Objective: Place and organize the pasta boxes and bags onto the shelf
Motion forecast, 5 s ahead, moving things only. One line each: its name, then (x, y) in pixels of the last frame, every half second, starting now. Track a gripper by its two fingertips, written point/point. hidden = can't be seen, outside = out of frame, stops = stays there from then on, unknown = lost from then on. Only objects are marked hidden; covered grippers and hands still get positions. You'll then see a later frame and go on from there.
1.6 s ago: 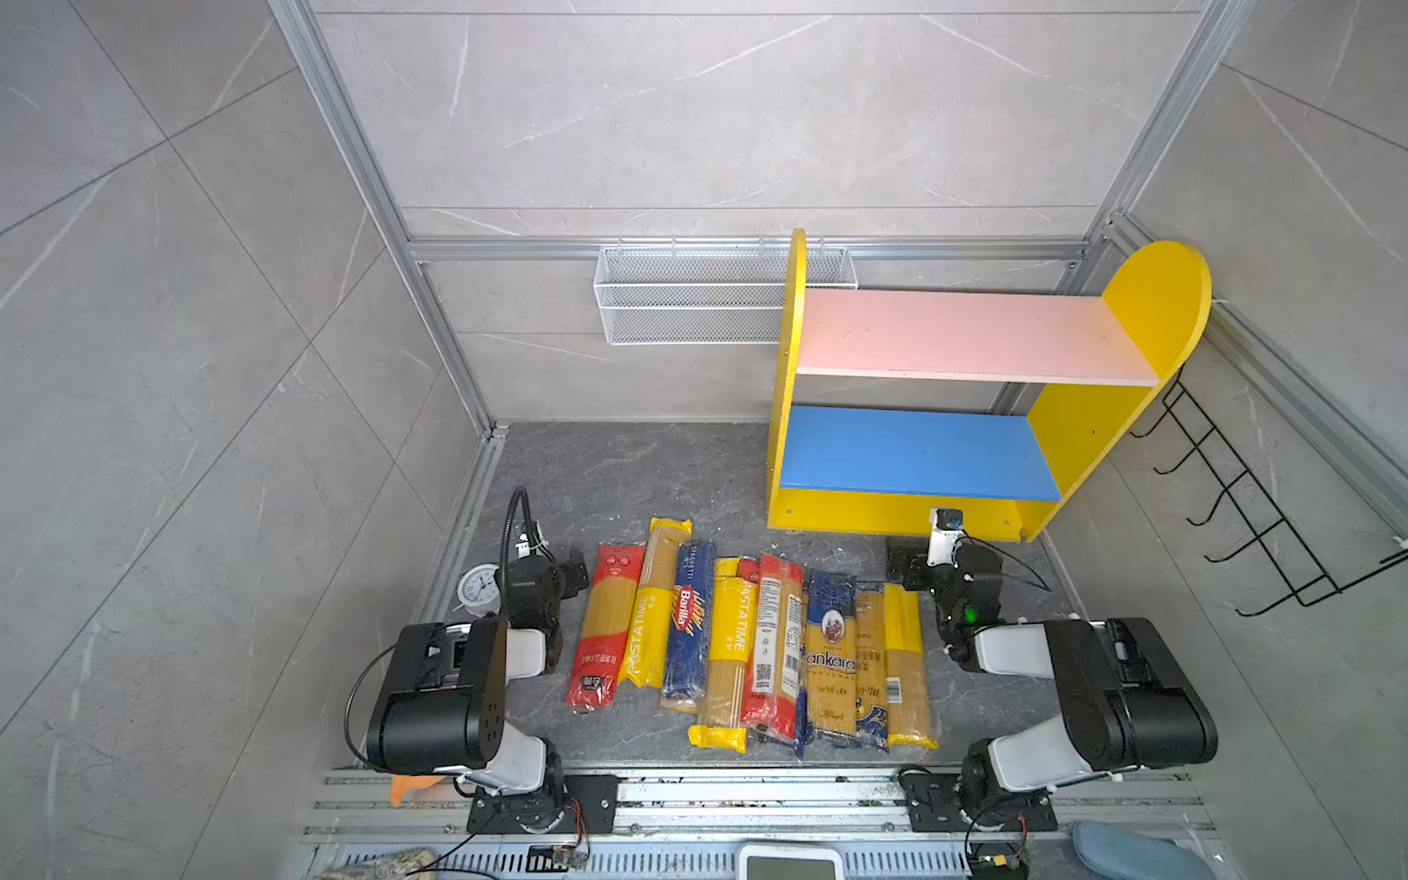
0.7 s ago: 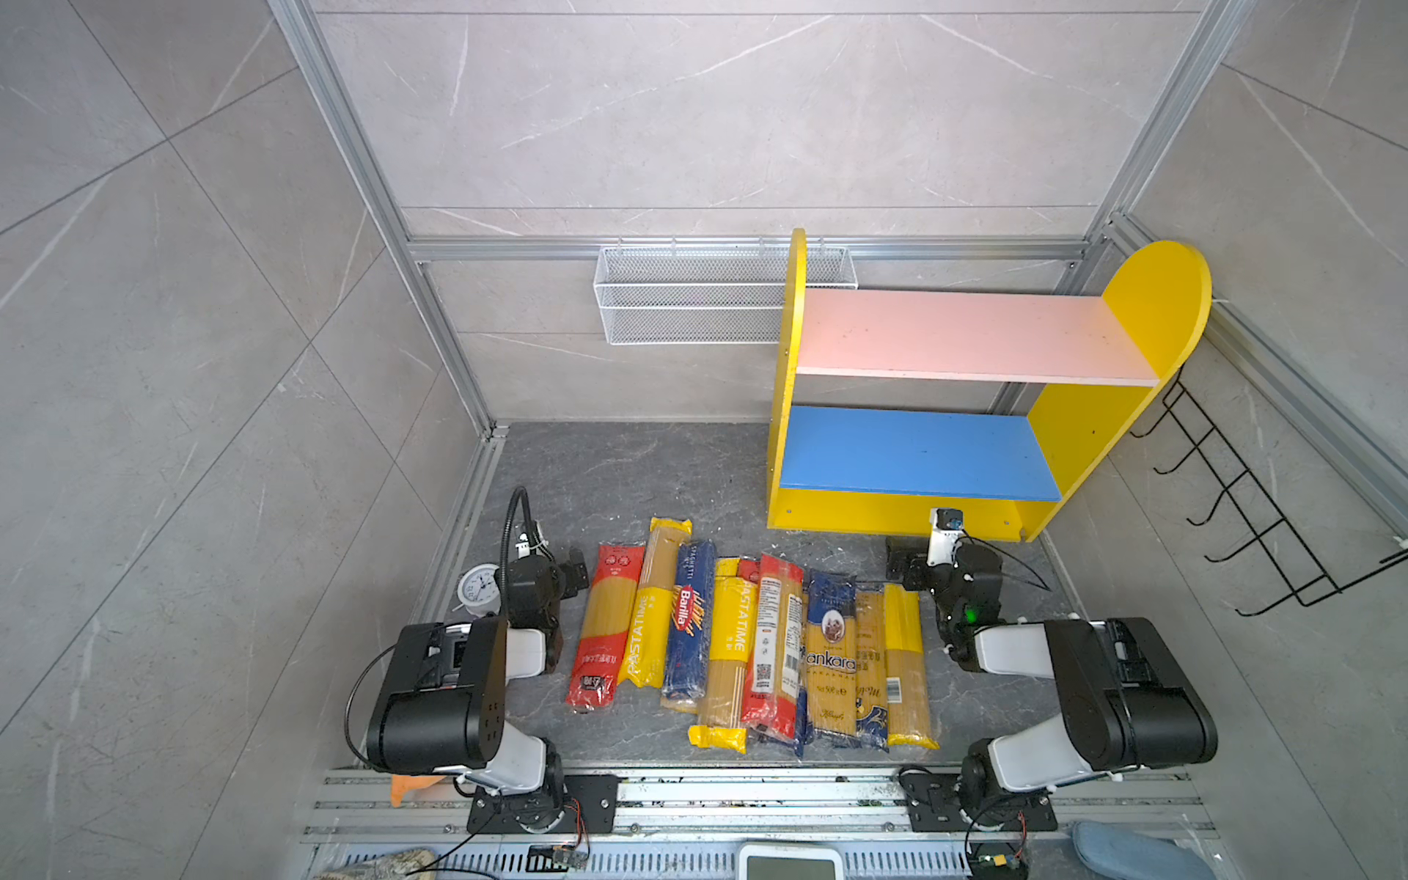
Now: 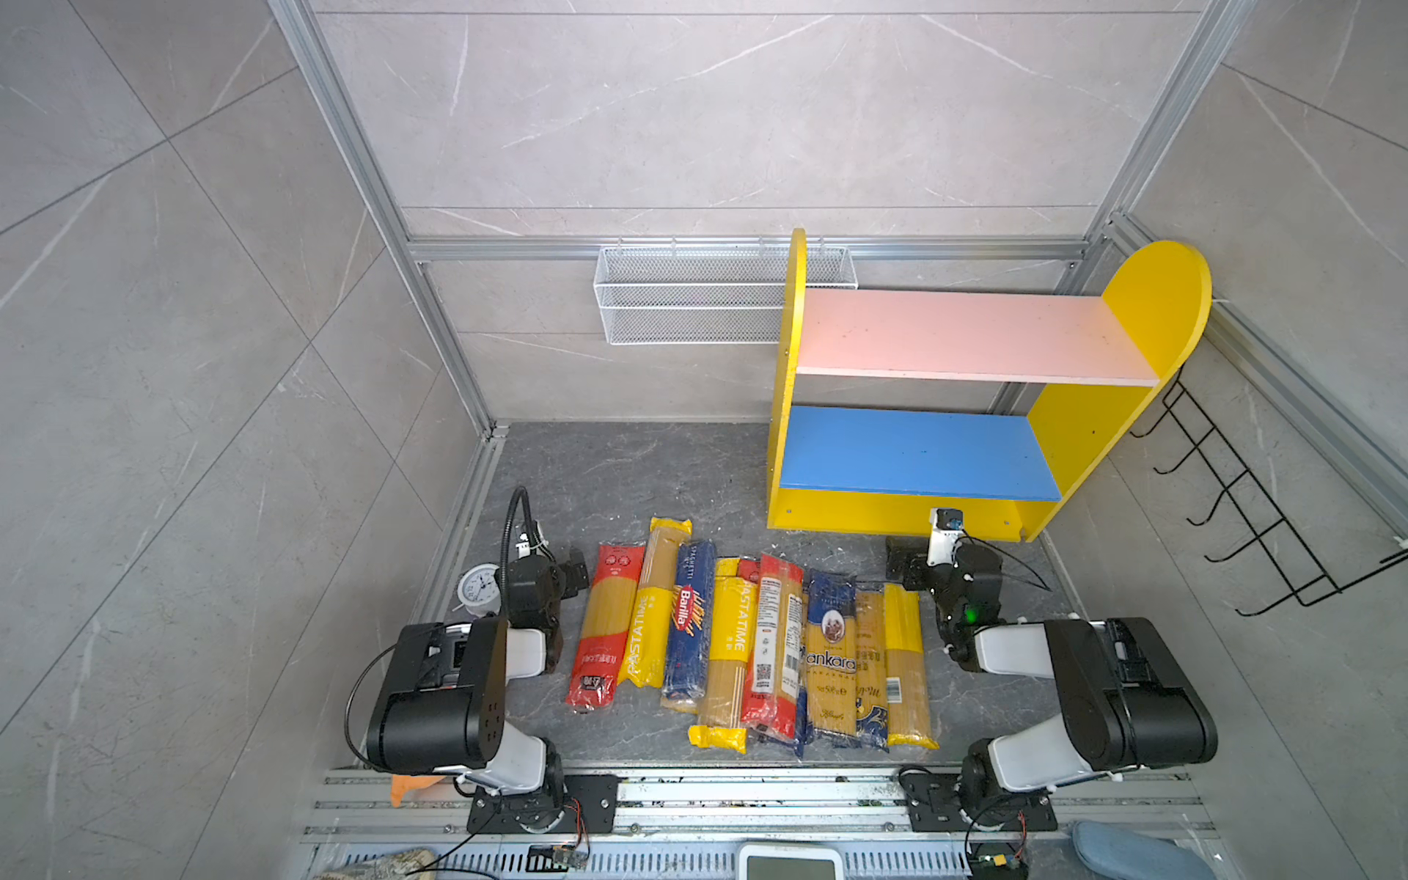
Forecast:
robot's left gripper: (518, 565)/(570, 551) (523, 546)/(574, 535) (528, 511)/(586, 497) (616, 559)/(678, 556) (620, 593)/(684, 595) (632, 596)/(695, 601) (635, 591)/(698, 596) (640, 591)/(702, 597) (651, 584)/(714, 591) (660, 573)/(722, 580) (671, 570)/(732, 578)
robot's right gripper: (887, 540)/(937, 539) (900, 524)/(953, 529) (901, 525)/(961, 544) (835, 625)/(900, 630) (816, 697)/(881, 701) (803, 698)/(862, 705) (801, 694)/(856, 698) (806, 696)/(834, 699) (809, 695)/(832, 699) (807, 693)/(827, 697) (808, 678)/(826, 683)

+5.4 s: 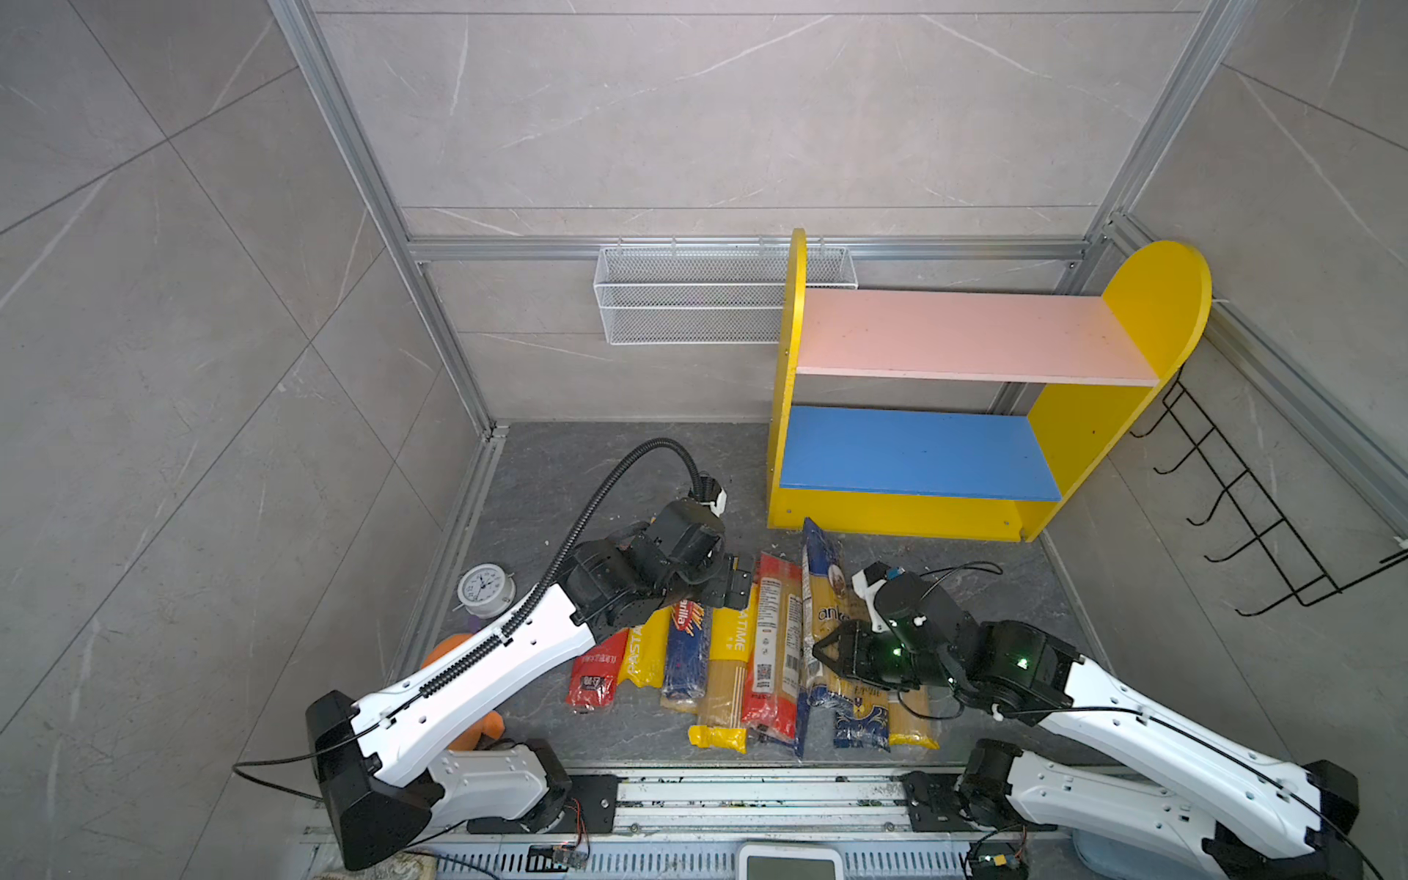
blue and tan spaghetti bag: (829, 616) (856, 535) (878, 426) (874, 345) (849, 319) (832, 317) (825, 328) stops
robot's left gripper: (696, 554)/(756, 566) (720, 517)/(781, 536) (729, 494)/(790, 514) (719, 482)/(779, 500) (708, 463)/(769, 477) (704, 451)/(763, 463) (699, 449)/(758, 460) (687, 469)/(746, 481) (666, 513)/(724, 521) (661, 558)/(718, 563) (660, 604)/(715, 613)
robot's right gripper: (814, 651)/(830, 656) (842, 589)/(858, 592) (865, 469)/(883, 476) (855, 360)/(868, 370) (832, 348)/(844, 358) (816, 320)/(846, 347) (837, 313)/(872, 340) (857, 387)/(911, 401) (821, 516)/(879, 521) (778, 626)/(835, 627) (752, 662)/(808, 664)

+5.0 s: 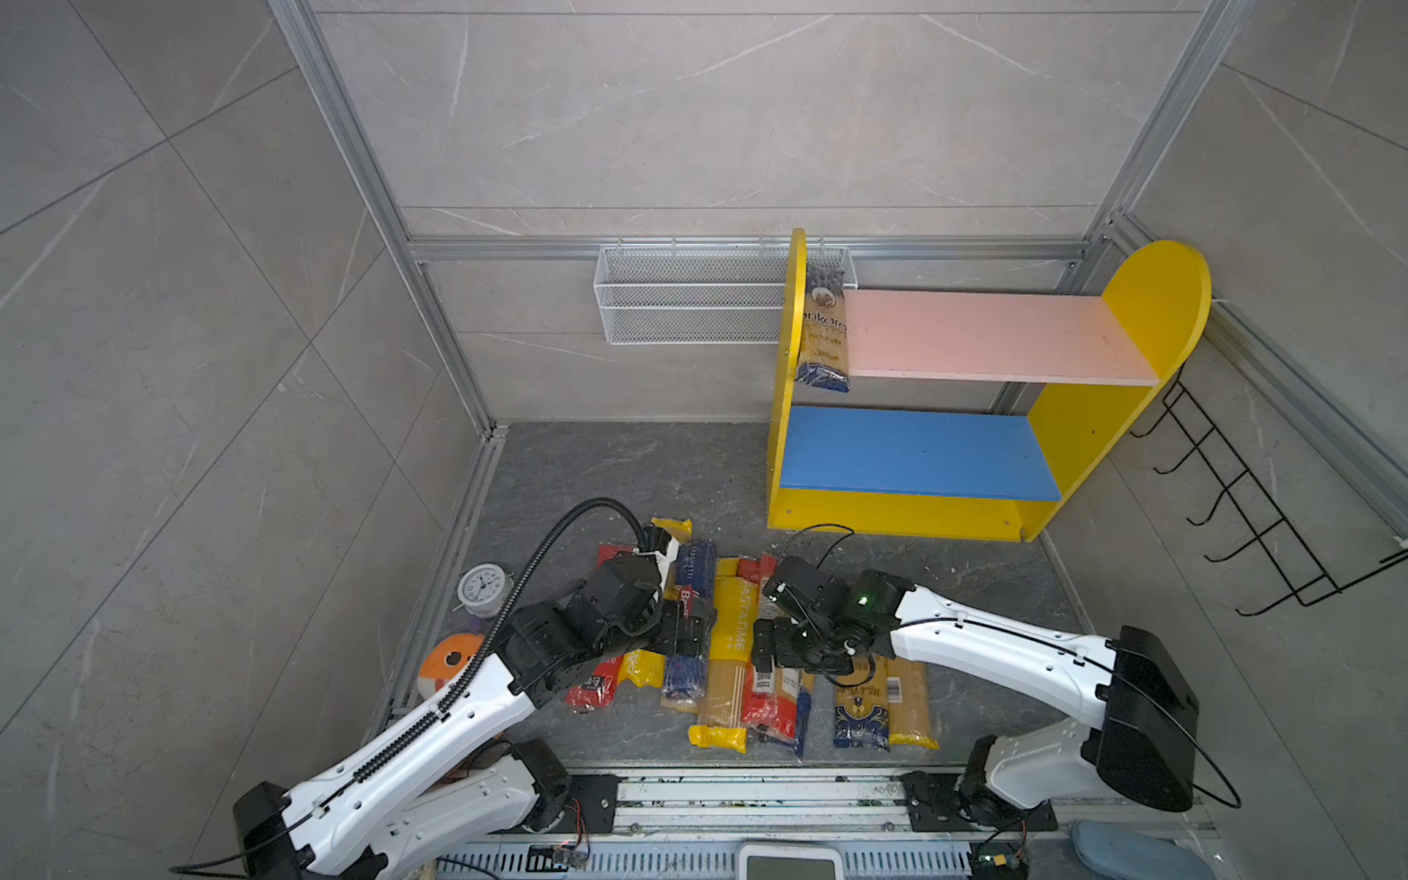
red spaghetti bag with white label: (774, 647) (774, 647) (781, 647) (781, 647) (786, 647) (801, 637) (864, 586) (917, 512) (946, 376) (936, 318) (916, 280)
robot's left gripper: (662, 603)/(718, 612) (650, 614)/(705, 619) (652, 615)/(707, 620) (656, 608)/(712, 614) (663, 595)/(720, 603) (670, 584)/(727, 592) (699, 561)/(757, 572) (731, 527)/(789, 543) (760, 488)/(818, 511) (727, 469)/(784, 487) (706, 443)/(763, 457)
robot's right gripper: (753, 660)/(809, 663) (747, 679)/(801, 683) (770, 683)/(794, 685) (768, 683)/(787, 685) (776, 692)/(790, 695) (785, 679)/(797, 682) (849, 640)/(862, 642) (907, 575)/(923, 576) (916, 451)/(934, 452) (891, 392)/(907, 394) (889, 337)/(904, 341)

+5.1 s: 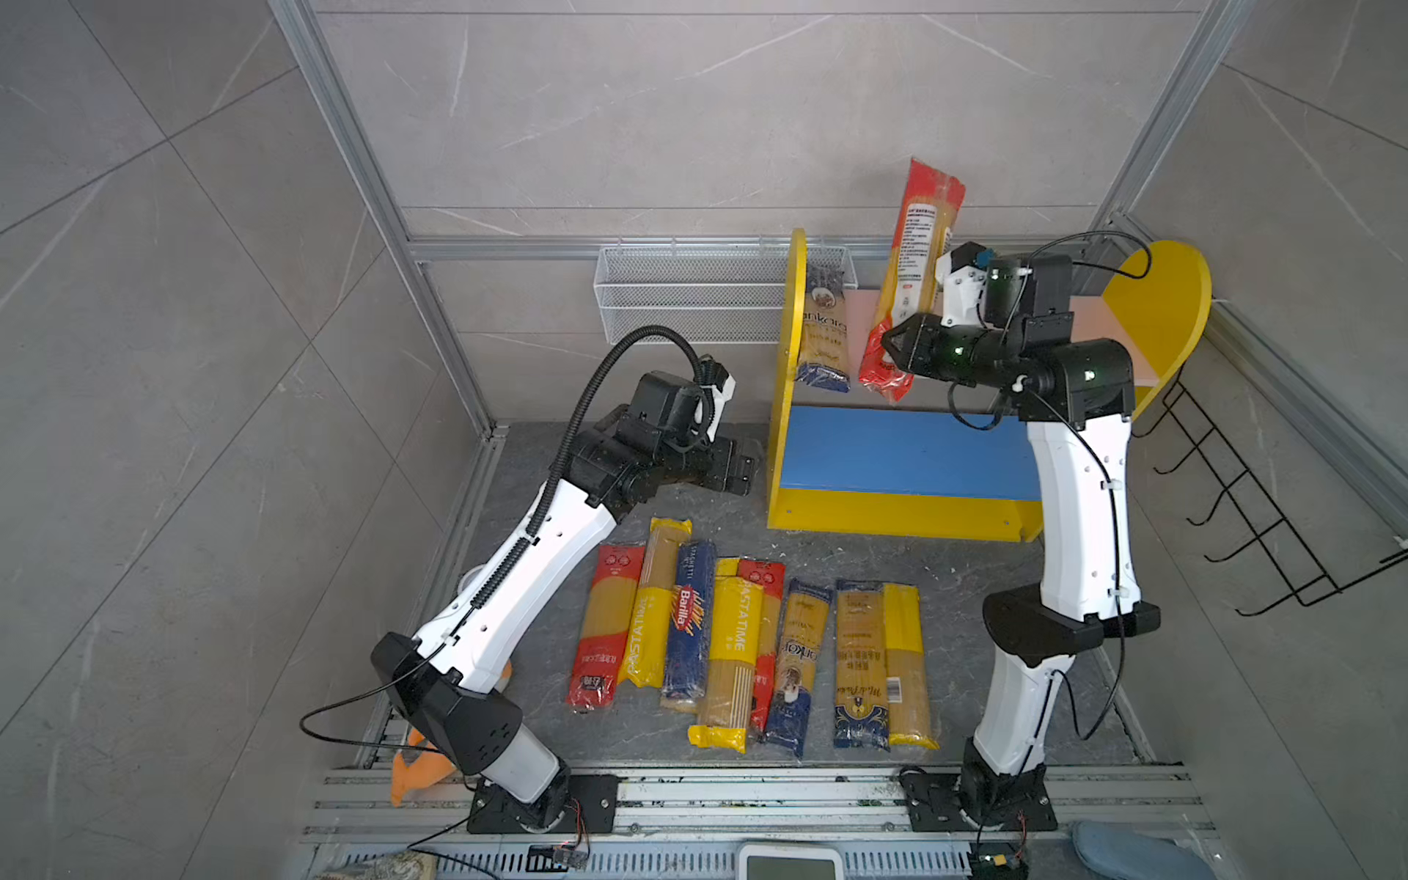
red spaghetti bag with white label: (911, 279) (891, 293) (873, 328) stops
robot's left gripper: (705, 442)/(761, 456) (698, 439)/(754, 450) (695, 445)/(750, 455) (691, 459)/(746, 469) (712, 517)/(768, 534) (711, 584)/(768, 606) (705, 621)/(762, 641) (701, 624)/(757, 642) (697, 624)/(754, 641) stops
robot's right gripper: (883, 338)/(897, 342) (866, 338)/(885, 345) (874, 311)/(912, 327) (921, 343)/(966, 358) (911, 477)/(962, 489) (885, 591)/(944, 605) (848, 673)/(908, 682) (818, 698)/(878, 701) (831, 709)/(891, 713) (834, 709)/(866, 712) (836, 712)/(858, 715)

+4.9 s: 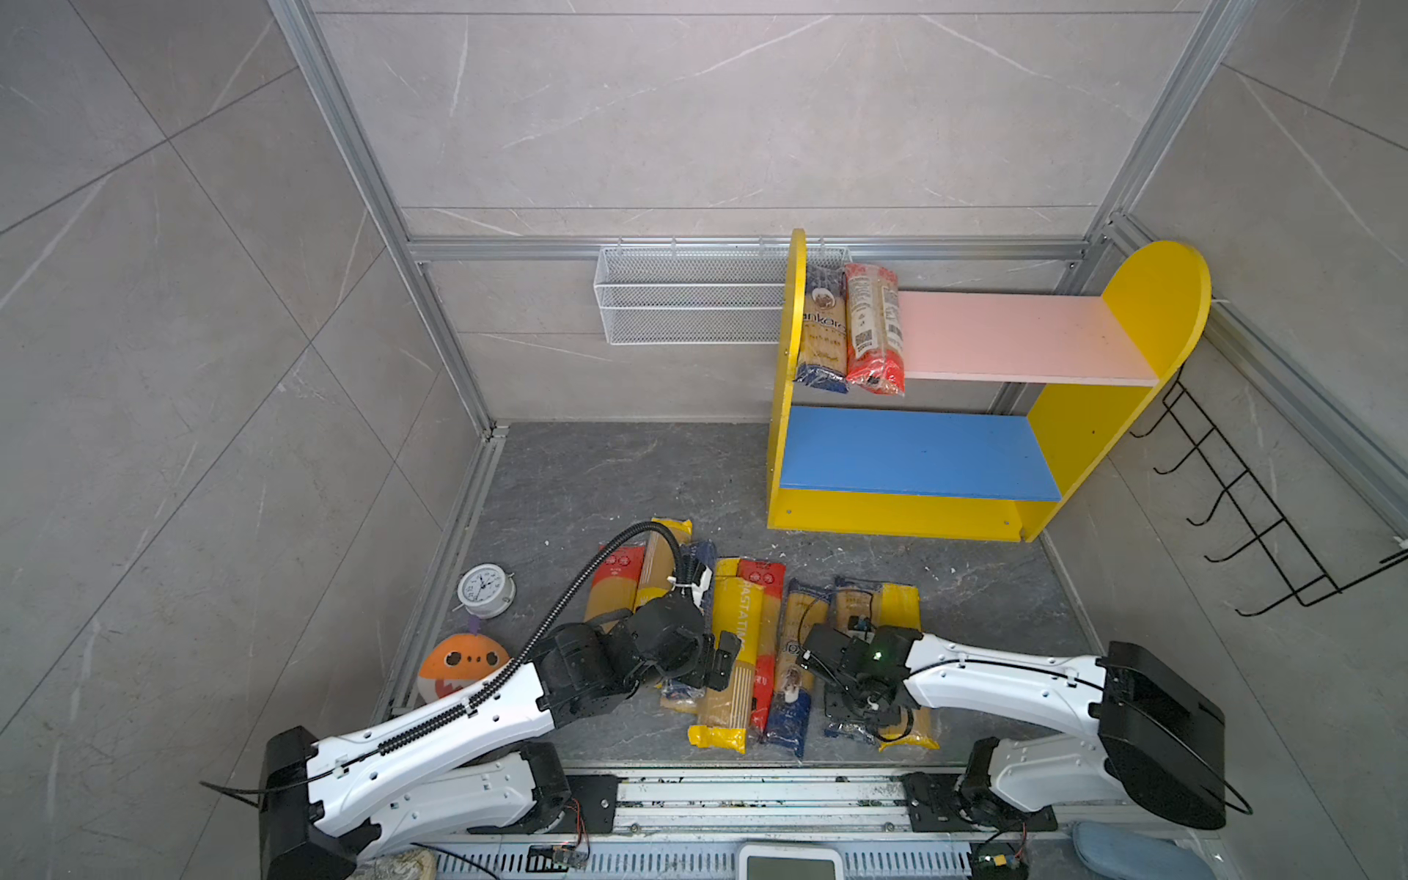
blue and tan spaghetti bag: (851, 660) (841, 658) (842, 627) (918, 559) (979, 457) (991, 352) (976, 304) (950, 301) (948, 299) (930, 324) (928, 326)
robot's left gripper: (687, 625)/(745, 642) (690, 618)/(748, 636) (705, 600)/(764, 621) (730, 573)/(790, 596) (768, 524)/(830, 553) (773, 489)/(835, 517) (744, 465)/(804, 487) (736, 446)/(795, 463) (731, 444)/(789, 460) (723, 456)/(779, 470) (717, 461)/(774, 477)
robot's right gripper: (839, 709)/(861, 711) (822, 707)/(843, 712) (824, 675)/(844, 681) (893, 625)/(913, 629) (942, 533)/(968, 535) (952, 422)/(979, 428) (934, 366)/(955, 374) (916, 357)/(935, 365) (916, 353)/(936, 362) (904, 328)/(951, 348) (953, 329)/(1009, 349)

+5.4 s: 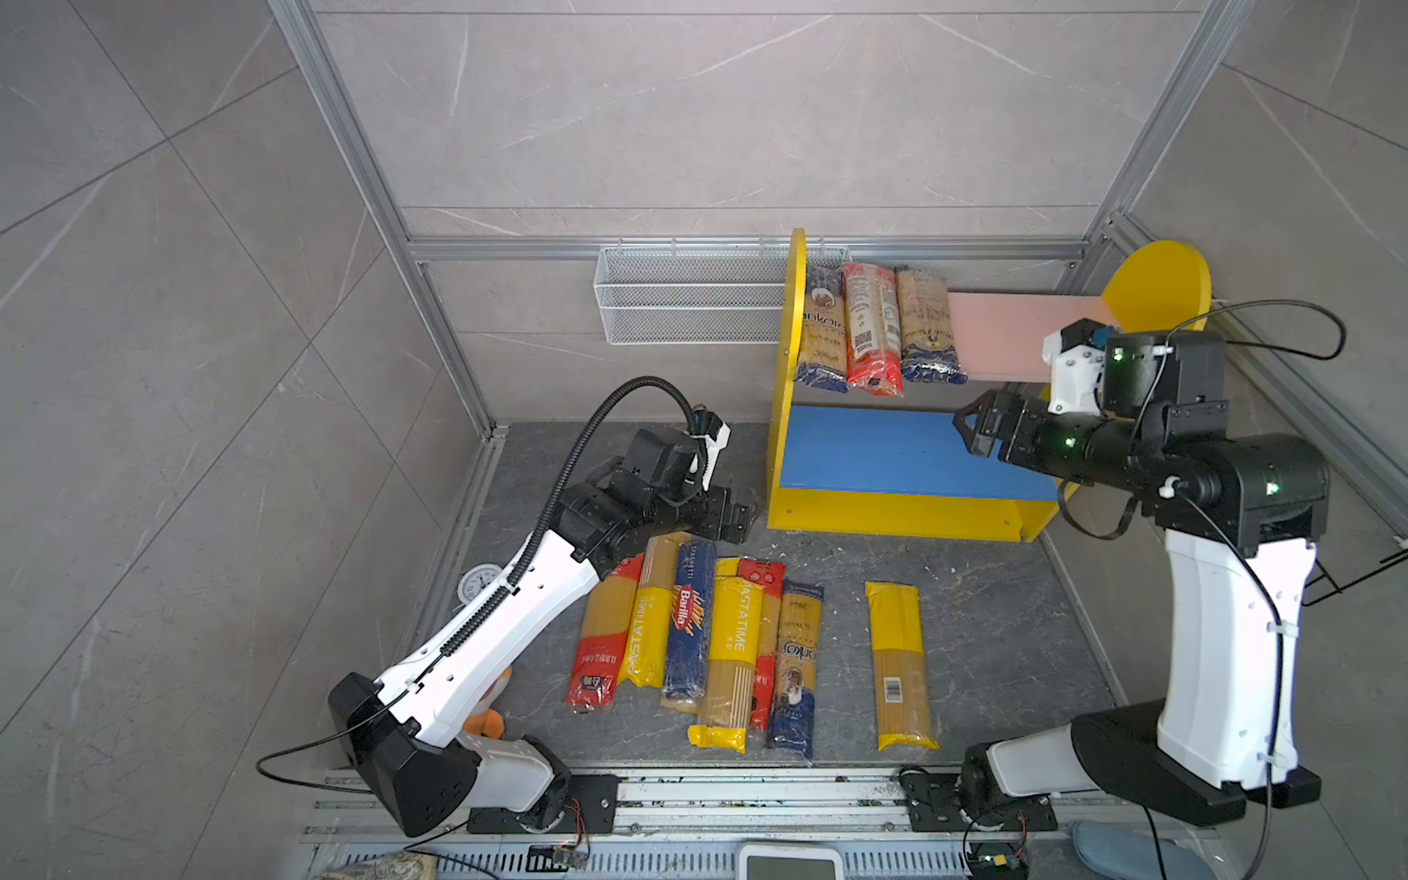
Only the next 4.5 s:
yellow spaghetti bag: (902, 664) (902, 664) (902, 664) (902, 664) (902, 664) (902, 664) (878, 653) (869, 642) stops
robot's left gripper: (705, 489)/(761, 503) (718, 538)/(774, 555) (726, 590)/(784, 610) (729, 601)/(788, 620) (726, 596)/(786, 615) (707, 578)/(765, 591) (696, 573)/(753, 583) (687, 573)/(743, 583) (677, 577)/(734, 588) (674, 581)/(731, 592)
robot's right gripper: (956, 419)/(1020, 437) (956, 541)/(1021, 559) (914, 630)/(973, 648) (892, 664)/(950, 681) (884, 663)/(942, 685) (871, 678)/(926, 703) (839, 669)/(892, 689) (823, 667)/(877, 683) (825, 674)/(879, 692) (844, 678)/(868, 687)

